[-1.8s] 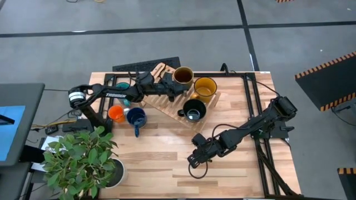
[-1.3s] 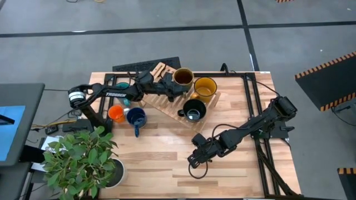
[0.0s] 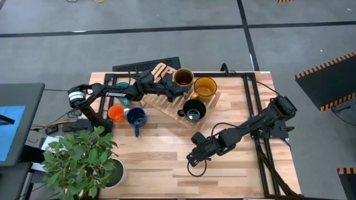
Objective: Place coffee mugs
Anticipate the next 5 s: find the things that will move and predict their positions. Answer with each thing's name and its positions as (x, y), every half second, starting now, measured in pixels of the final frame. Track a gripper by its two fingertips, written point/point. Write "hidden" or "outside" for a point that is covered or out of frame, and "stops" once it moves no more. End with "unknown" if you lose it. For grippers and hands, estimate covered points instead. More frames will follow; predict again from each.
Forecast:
robot's left gripper: (188, 90)/(188, 88) (188, 89)/(188, 87) (188, 92)/(188, 87) (184, 90)/(185, 86) (172, 91)/(174, 88) (147, 100)/(148, 104) (137, 111)/(141, 116) (139, 118)/(143, 124) (138, 119)/(142, 125) (139, 125)/(140, 126) (137, 132)/(137, 132)

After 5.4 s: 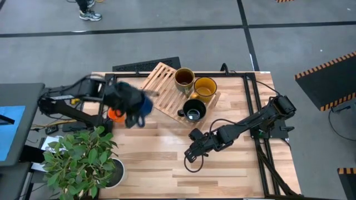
dark blue mug: (142, 107) (157, 83) (161, 76) stops
robot's left gripper: (143, 111)/(143, 111) (160, 84)/(160, 84) (163, 81)/(163, 81) (165, 81)/(165, 81) (165, 80)/(165, 82) (164, 78)/(165, 82) (160, 76)/(162, 82) (160, 71)/(162, 76) (145, 86)/(146, 91) (140, 89)/(141, 95) (133, 106)/(135, 110)
robot's right gripper: (188, 151)/(189, 150) (188, 151)/(189, 150) (188, 151)/(189, 150) (188, 150)/(189, 149) (187, 150)/(189, 149) (187, 150)/(188, 149) (188, 153)/(189, 152) (195, 158)/(196, 156) (211, 135)/(212, 133) (215, 108)/(217, 107) (223, 103)/(224, 102)

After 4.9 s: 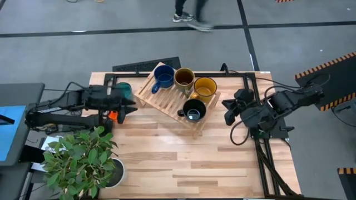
orange mug with white handle: (117, 114) (117, 114) (117, 114) (117, 114) (127, 113) (136, 112) (166, 106) (166, 99) (169, 102) stops
robot's left gripper: (137, 102)/(138, 107) (119, 111)/(123, 115) (121, 113)/(125, 117) (121, 117)/(124, 120) (119, 119)/(119, 119) (137, 116)/(137, 116) (166, 110)/(166, 110) (166, 103)/(166, 103) (167, 108)/(167, 108) (169, 103)/(170, 107) (169, 95)/(170, 102)
robot's right gripper: (222, 103)/(223, 102) (229, 100)/(230, 98) stops

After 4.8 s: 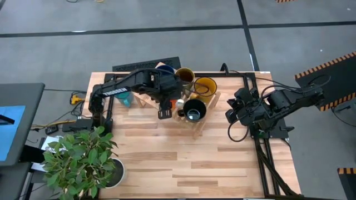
teal mug: (123, 93) (123, 93) (123, 93) (123, 93) (123, 93) (123, 93) (122, 87) (119, 78) (126, 79) (135, 84) (144, 89)
robot's left gripper: (170, 99)/(171, 104) (155, 79)/(158, 85) (127, 89)/(132, 93) (119, 99)/(121, 105) (121, 98)/(121, 104) (121, 100)/(122, 105) (120, 99)/(120, 100) (117, 82)/(117, 82) (134, 92)/(134, 92) (144, 94)/(144, 95) (145, 94)/(145, 96)

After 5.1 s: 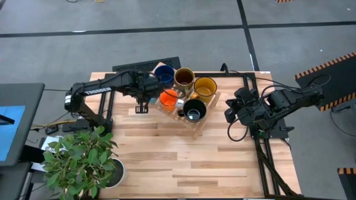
robot's left gripper: (147, 93)/(147, 95) (146, 94)/(146, 96) (146, 88)/(146, 95) (143, 81)/(146, 87) (146, 90)/(146, 90) (145, 105)/(145, 105) (134, 107)/(134, 107) (135, 113)/(135, 113) (136, 112)/(136, 112) (139, 111)/(139, 111) (139, 111)/(139, 111)
robot's right gripper: (226, 101)/(227, 100) (226, 102)/(227, 100) (226, 102)/(227, 100) (226, 101)/(227, 100) (223, 101)/(224, 100) (218, 106)/(218, 106) (217, 111)/(217, 111) (217, 115)/(217, 115) (222, 124)/(222, 124) (226, 128)/(226, 128) (224, 117)/(224, 117)

